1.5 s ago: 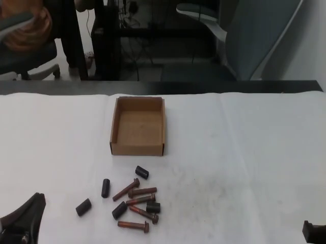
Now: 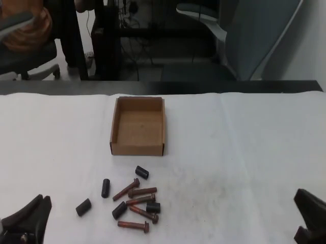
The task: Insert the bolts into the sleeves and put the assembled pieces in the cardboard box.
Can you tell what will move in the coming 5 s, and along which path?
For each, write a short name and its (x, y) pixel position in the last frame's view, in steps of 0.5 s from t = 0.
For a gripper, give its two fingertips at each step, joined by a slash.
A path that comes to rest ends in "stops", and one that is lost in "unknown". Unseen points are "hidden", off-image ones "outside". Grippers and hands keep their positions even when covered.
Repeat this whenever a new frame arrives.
left gripper: (40, 195)/(49, 198) (57, 197)/(67, 198) (74, 199)/(85, 199) (83, 203)/(93, 203) (73, 195)/(84, 199) (48, 135)/(57, 139) (23, 76)/(30, 79) outside outside outside outside
right gripper: (295, 197)/(300, 190) (260, 173)/(263, 165) (225, 150)/(226, 140) (201, 136)/(201, 125) (190, 144)/(188, 132) (163, 181)/(157, 168) (136, 219)/(125, 204) (139, 225)/(131, 210) (141, 230)/(136, 216) (146, 231)/(142, 218) (146, 229)/(142, 221)

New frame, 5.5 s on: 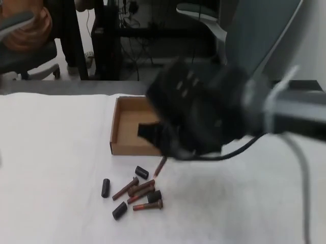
black sleeve: hidden hidden hidden (130, 200) (131, 199) (132, 200) (134, 191) (138, 168) (141, 145) (140, 133) (137, 128)
rusty bolt: (162, 164) (154, 171) (146, 179) (138, 181) (134, 177) (134, 175) (136, 168) (139, 155) (141, 141) (140, 133) (136, 128)
left gripper: outside outside outside (127, 199)/(137, 206) (127, 197)/(138, 204) (127, 200)/(138, 207) (128, 192)/(139, 198) (132, 167)/(142, 173) (136, 143)/(146, 148) (136, 129)/(145, 134) (133, 122)/(142, 126)
right gripper: (164, 156)/(169, 152) (153, 161)/(159, 153) (142, 165)/(150, 153) (132, 167)/(142, 152) (128, 163)/(137, 149) (128, 160)/(137, 145) (139, 150)/(153, 132) (168, 131)/(192, 105) (197, 112)/(232, 78) (193, 131)/(221, 101) (167, 176)/(177, 158)

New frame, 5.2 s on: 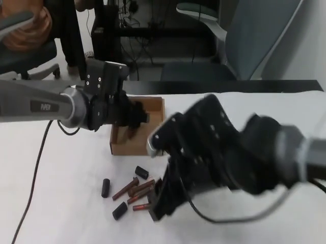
black sleeve: (142, 172) (142, 172) (142, 172) hidden hidden hidden hidden hidden hidden hidden (173, 179)
rusty bolt: (126, 189) (126, 189) (126, 189) (124, 190) (123, 191) (122, 192) (122, 191) (121, 186) (128, 156) (141, 109) (135, 133)
rusty bolt: (141, 188) (141, 188) (141, 188) (141, 188) (141, 188) (141, 188) (141, 185) (143, 182) (146, 184) stops
rusty bolt: (148, 206) (148, 206) (148, 206) (148, 206) (148, 206) (148, 206) (148, 206) (148, 209) (148, 213) stops
left gripper: (132, 119)/(141, 124) (114, 92)/(120, 97) (95, 64)/(100, 70) (98, 85)/(103, 91) (105, 119)/(113, 125) (112, 156)/(122, 162) (116, 182)/(128, 190) (118, 183)/(128, 189) (126, 151)/(133, 157) (137, 102)/(145, 108) (132, 124)/(143, 128)
right gripper: (156, 194)/(159, 181) (151, 187)/(154, 175) (146, 181)/(148, 168) (149, 157)/(151, 145) (154, 128)/(156, 118) (168, 109)/(172, 100) (191, 102)/(197, 92) (199, 93)/(205, 81) (198, 107)/(205, 95) (191, 146)/(199, 134) (168, 184)/(176, 169)

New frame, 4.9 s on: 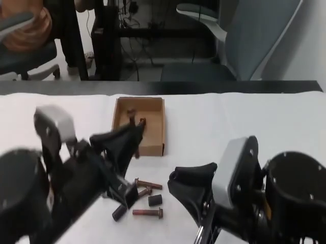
black sleeve: (174, 180) (169, 175) (165, 169) (160, 164) (158, 160) (156, 157) (153, 146) (150, 131) (146, 122) (142, 135) (140, 141)
rusty bolt: (134, 133) (139, 132) (143, 132) (147, 132) (150, 141) (153, 149) (152, 143) (147, 127) (143, 118) (138, 131) (134, 136)
left gripper: (131, 124)/(142, 128) (136, 124)/(147, 129) (141, 123)/(151, 130) (145, 123)/(155, 131) (144, 127)/(161, 139) (142, 131)/(166, 148) (134, 153)/(155, 168) (120, 187)/(132, 197) (109, 214)/(113, 219) (106, 214)/(110, 219) (85, 200)/(90, 204)
right gripper: (169, 185)/(177, 170) (164, 179)/(173, 164) (159, 174)/(168, 159) (153, 168)/(164, 153) (152, 163)/(162, 147) (151, 157)/(160, 142) (149, 146)/(157, 133) (145, 132)/(152, 122) (141, 123)/(147, 116) (137, 135)/(144, 128) (132, 124)/(143, 122)

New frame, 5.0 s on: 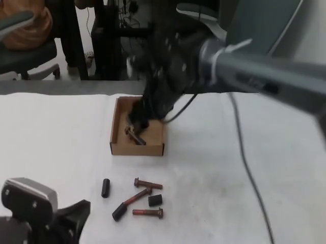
black sleeve: (140, 141) (133, 145) (133, 145) (133, 145) (133, 145) (133, 145) hidden hidden hidden hidden hidden
black sleeve: (106, 188) (106, 188) (106, 188) (106, 188) (106, 188) (100, 156) (91, 148) (81, 162) (71, 176) (69, 179) (69, 179)
rusty bolt: (134, 136) (130, 143) (130, 143) (130, 143) (130, 143) (130, 143) hidden hidden hidden hidden hidden
left gripper: (85, 200)/(90, 204) (81, 192)/(91, 196) (90, 193)/(107, 194) (95, 192)/(109, 193) (99, 191)/(111, 192) (94, 154)/(102, 159) (85, 146)/(93, 154) (75, 164)/(86, 173) (66, 181)/(79, 191) (64, 184)/(77, 195) (64, 184)/(77, 195)
right gripper: (132, 124)/(143, 122) (121, 118)/(129, 106) (168, 113)/(171, 103) (175, 121)/(179, 110) (182, 128)/(186, 117) (173, 166)/(178, 155) (162, 187)/(165, 176) (152, 192)/(153, 181) (142, 197)/(141, 185) (141, 195)/(140, 184) (142, 192)/(141, 182)

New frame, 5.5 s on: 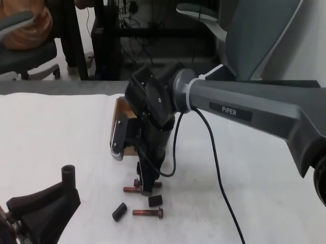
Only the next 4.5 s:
black sleeve: (69, 179) (69, 179) (69, 179) (69, 179) (72, 186) (73, 187) (72, 185) (82, 186) (98, 187) (114, 189)
rusty bolt: (148, 185) (148, 184) (148, 184) (148, 182) (148, 180) (148, 179) (149, 178) (145, 172) (138, 161) (132, 151)
left gripper: (64, 184)/(77, 195) (64, 184)/(77, 195) (64, 184)/(77, 195) (64, 184)/(77, 195) (67, 190)/(80, 201) (67, 191)/(80, 201) (66, 189)/(80, 200) (76, 189)/(89, 199) (93, 190)/(104, 200) (110, 191)/(119, 200)
right gripper: (144, 189)/(142, 180) (142, 192)/(140, 181) (140, 195)/(139, 182) (139, 193)/(137, 180) (137, 187)/(136, 175) (139, 184)/(137, 173) (140, 182)/(140, 172) (138, 173)/(140, 162) (133, 160)/(138, 146) (128, 147)/(136, 130)

